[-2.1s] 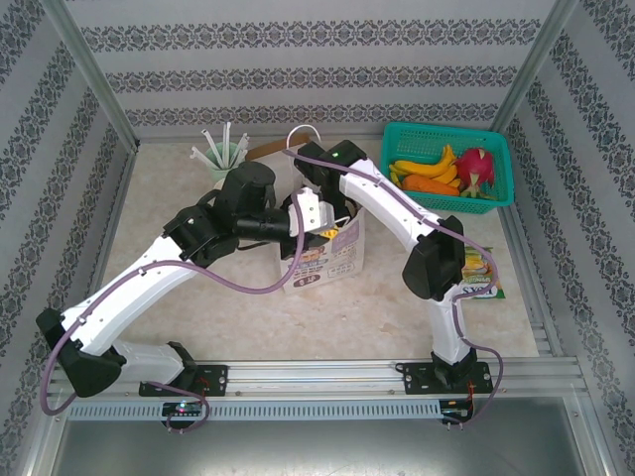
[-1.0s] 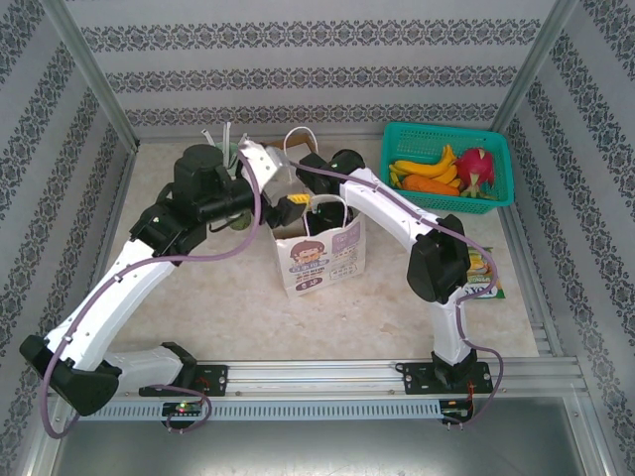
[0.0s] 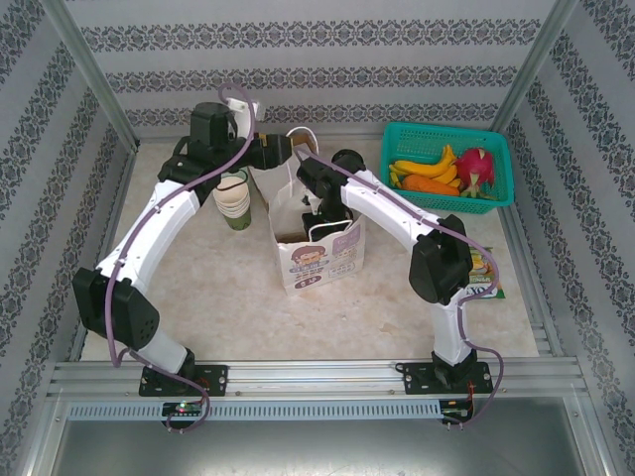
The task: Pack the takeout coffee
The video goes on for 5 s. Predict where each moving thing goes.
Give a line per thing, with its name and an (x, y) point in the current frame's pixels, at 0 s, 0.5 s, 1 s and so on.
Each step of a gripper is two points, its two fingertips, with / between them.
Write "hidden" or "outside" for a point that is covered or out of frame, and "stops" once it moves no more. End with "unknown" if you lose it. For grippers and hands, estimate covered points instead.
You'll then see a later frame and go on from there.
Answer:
robot's left gripper: (272, 141)/(291, 144) (286, 138)/(287, 138) (282, 137)/(282, 137) (274, 136)/(275, 136) (279, 143)/(279, 143) (280, 143)/(280, 143) (282, 144)/(282, 144) (282, 144)/(282, 144) (283, 145)/(283, 145) (287, 147)/(287, 147) (288, 148)/(288, 148)
robot's right gripper: (319, 247)/(320, 247) (321, 253)/(322, 253) (322, 255)/(323, 255) (325, 268)/(326, 268) (322, 259)/(322, 259) (323, 258)/(326, 257) (321, 261)/(331, 259) (323, 256)/(325, 256) (325, 263)/(326, 263) (316, 255)/(327, 253) (300, 228)/(320, 224)

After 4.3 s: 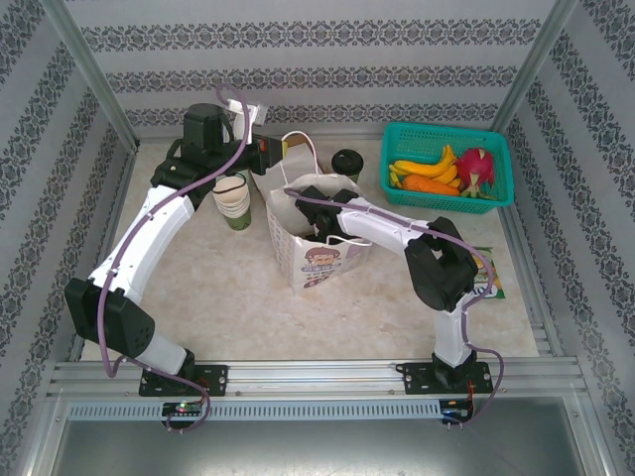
printed white paper bag: (317, 233) (319, 234) (320, 235) (321, 236) (321, 236) (323, 237) (322, 239) (320, 242) (319, 245) (309, 237) (303, 235)
brown cardboard cup carrier: hidden hidden hidden hidden hidden hidden hidden (322, 257) (323, 257) (309, 251) (303, 248)
robot's left gripper: (285, 146)/(286, 146) (288, 148)/(288, 148) (288, 149)/(288, 149) (290, 152)/(290, 152) (292, 154)/(292, 154) (293, 154)/(293, 154) (257, 144)/(286, 153) (210, 169)/(249, 164) (205, 182)/(244, 176) (208, 199)/(245, 190) (217, 234)/(250, 219)
robot's right gripper: (322, 262)/(328, 261) (305, 236)/(321, 234) (292, 211)/(317, 202) (318, 190)/(335, 170) (319, 194)/(324, 173) (321, 192)/(322, 188) (335, 197)/(336, 196) (347, 207)/(348, 207) (333, 217)/(334, 216) stops

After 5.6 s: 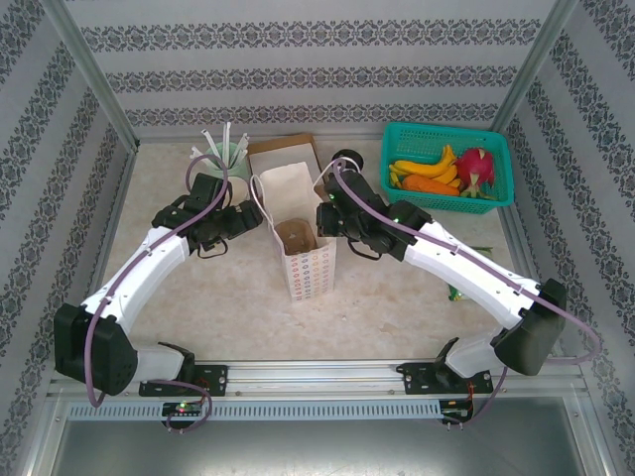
green coffee cup with black lid: (347, 170) (347, 170) (347, 170) (347, 170) (347, 170) (347, 170) (346, 169) (345, 169) (347, 171) (354, 190) (366, 218)
robot's left gripper: (222, 235)/(254, 219) (223, 235)/(255, 219) (223, 235)/(255, 219) (226, 227)/(257, 210) (222, 227)/(252, 208) (219, 227)/(249, 208) (218, 228)/(248, 208) (218, 228)/(248, 209) (215, 227)/(245, 207) (212, 223)/(244, 206) (198, 205)/(233, 192)
robot's right gripper: (322, 215)/(326, 215) (321, 211)/(329, 211) (317, 204)/(353, 192) (367, 168)/(404, 168) (352, 167)/(385, 169) (339, 166)/(369, 165) (337, 163)/(367, 162) (335, 165)/(363, 163) (337, 165)/(361, 164) (342, 188)/(366, 187) (356, 216)/(382, 215)

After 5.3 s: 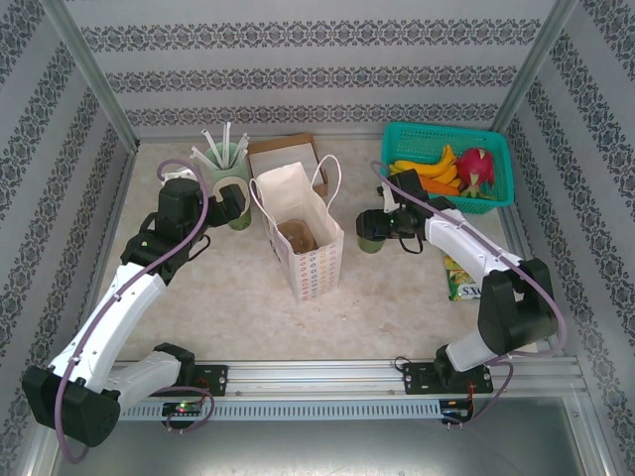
green coffee cup with black lid: (372, 233) (374, 238) (374, 241) (371, 240) (371, 240) (371, 240) (371, 240) (376, 241) (382, 243) (387, 246) (390, 248)
robot's left gripper: (200, 203)/(235, 192) (200, 203)/(236, 192) (201, 203)/(237, 194) (201, 203)/(237, 194) (201, 203)/(237, 194) (201, 203)/(237, 194) (200, 203)/(236, 193) (201, 202)/(237, 192) (198, 189)/(231, 172) (237, 150)/(267, 151) (266, 156)/(286, 174)
robot's right gripper: (363, 229)/(390, 229) (363, 234)/(392, 236) (361, 232)/(394, 236) (356, 236)/(391, 237) (357, 239)/(392, 238) (356, 237)/(391, 235) (357, 238)/(390, 235) (363, 238)/(393, 236) (370, 242)/(400, 239) (376, 245)/(407, 242) (378, 248)/(408, 244)

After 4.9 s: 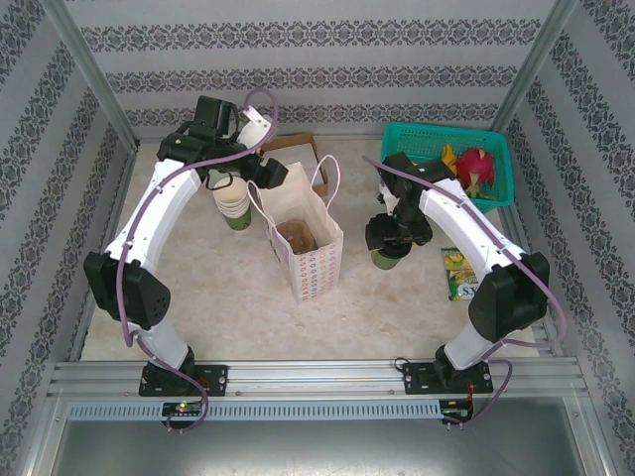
green coffee cup with black lid: (390, 248) (392, 248) (392, 246) (366, 234) (341, 221) (317, 215) (304, 227) (308, 230) (317, 229) (312, 227) (309, 226)
robot's left gripper: (264, 155)/(285, 173) (279, 168)/(282, 172) (284, 171)/(284, 171) (282, 173)/(283, 173) (281, 178)/(281, 178) (281, 177)/(281, 177) (281, 176)/(281, 176) (282, 176)/(283, 176) (283, 176)/(283, 177) (271, 172)/(289, 177) (236, 175)/(270, 182)
robot's right gripper: (377, 248)/(408, 244) (380, 250)/(411, 246) (380, 248)/(412, 242) (368, 228)/(401, 221) (351, 212)/(385, 202) (314, 219)/(347, 205) (294, 234)/(325, 220) (297, 237)/(327, 224) (307, 231)/(338, 217) (302, 231)/(333, 215) (297, 228)/(328, 214)

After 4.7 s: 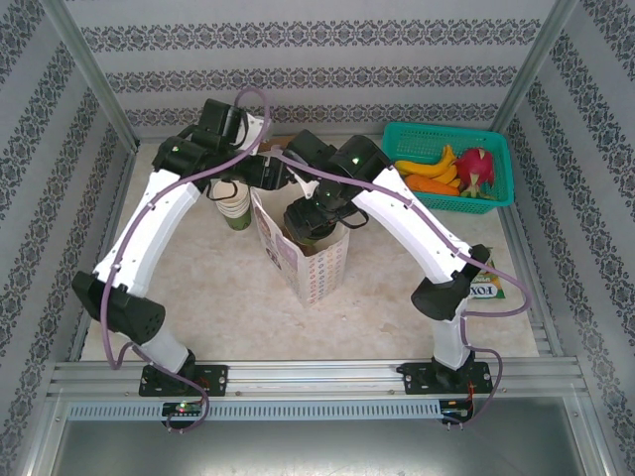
green coffee cup with black lid: (312, 227) (307, 225) (298, 226) (295, 226) (301, 227) (313, 228) (311, 234) (309, 240) stops
robot's left gripper: (258, 167)/(286, 175) (230, 185)/(264, 189) (249, 200)/(266, 201) (263, 199)/(264, 199) (259, 201)/(260, 201) (255, 206)/(256, 206) (259, 205)/(260, 205) (257, 202)/(261, 203) (225, 182)/(256, 189) (245, 175)/(271, 181) (265, 175)/(280, 182)
robot's right gripper: (301, 230)/(332, 215) (295, 229)/(326, 214) (286, 231)/(316, 217) (282, 227)/(313, 213) (284, 232)/(315, 219) (301, 229)/(332, 217) (295, 241)/(325, 227) stops

